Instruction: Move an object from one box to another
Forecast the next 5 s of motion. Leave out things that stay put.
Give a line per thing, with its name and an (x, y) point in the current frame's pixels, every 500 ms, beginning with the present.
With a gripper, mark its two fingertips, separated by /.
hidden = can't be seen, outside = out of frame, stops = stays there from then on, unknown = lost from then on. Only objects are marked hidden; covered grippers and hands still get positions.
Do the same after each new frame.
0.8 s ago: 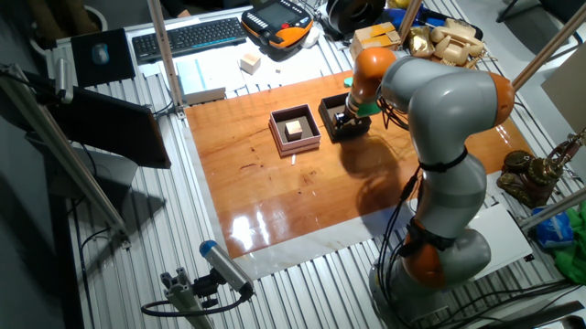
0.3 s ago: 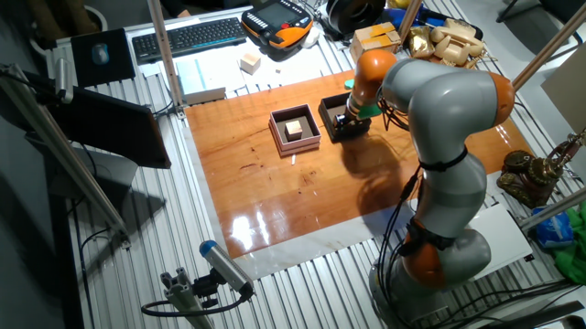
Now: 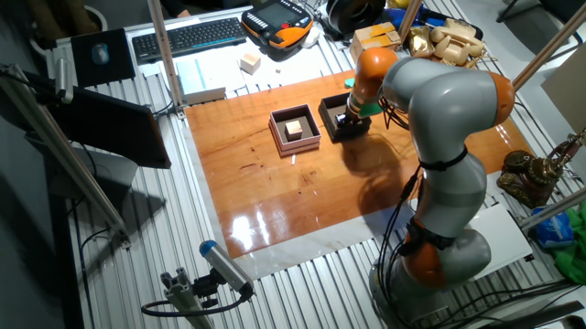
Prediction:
small wooden cube: (346, 123) (346, 123) (347, 122) (344, 113) (338, 108) (330, 109) (328, 110) (327, 110) (318, 109) (305, 111) (297, 118)
gripper: (339, 128)/(352, 124) (342, 127)/(349, 125) (342, 123)/(349, 121) (340, 115)/(347, 113) (334, 107)/(341, 105) (326, 109)/(333, 108) (324, 110)/(332, 108) (324, 110)/(332, 108) (319, 109)/(327, 107) (303, 112)/(311, 111) (292, 119)/(300, 117)

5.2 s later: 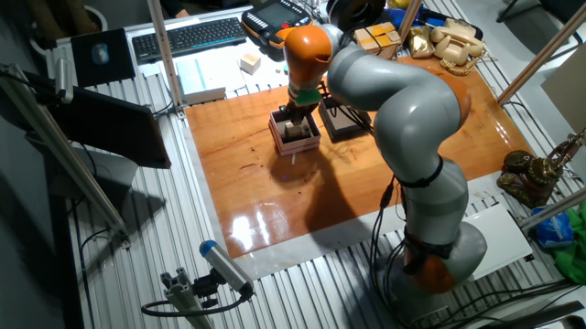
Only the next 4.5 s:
gripper: (292, 120)/(300, 118) (291, 123)/(299, 122) (290, 124)/(298, 122) (291, 124)/(298, 122) (291, 125)/(299, 123) (288, 124)/(303, 122) (294, 119)/(309, 116) (309, 111)/(315, 110) (320, 107)/(320, 107) (324, 105)/(324, 105)

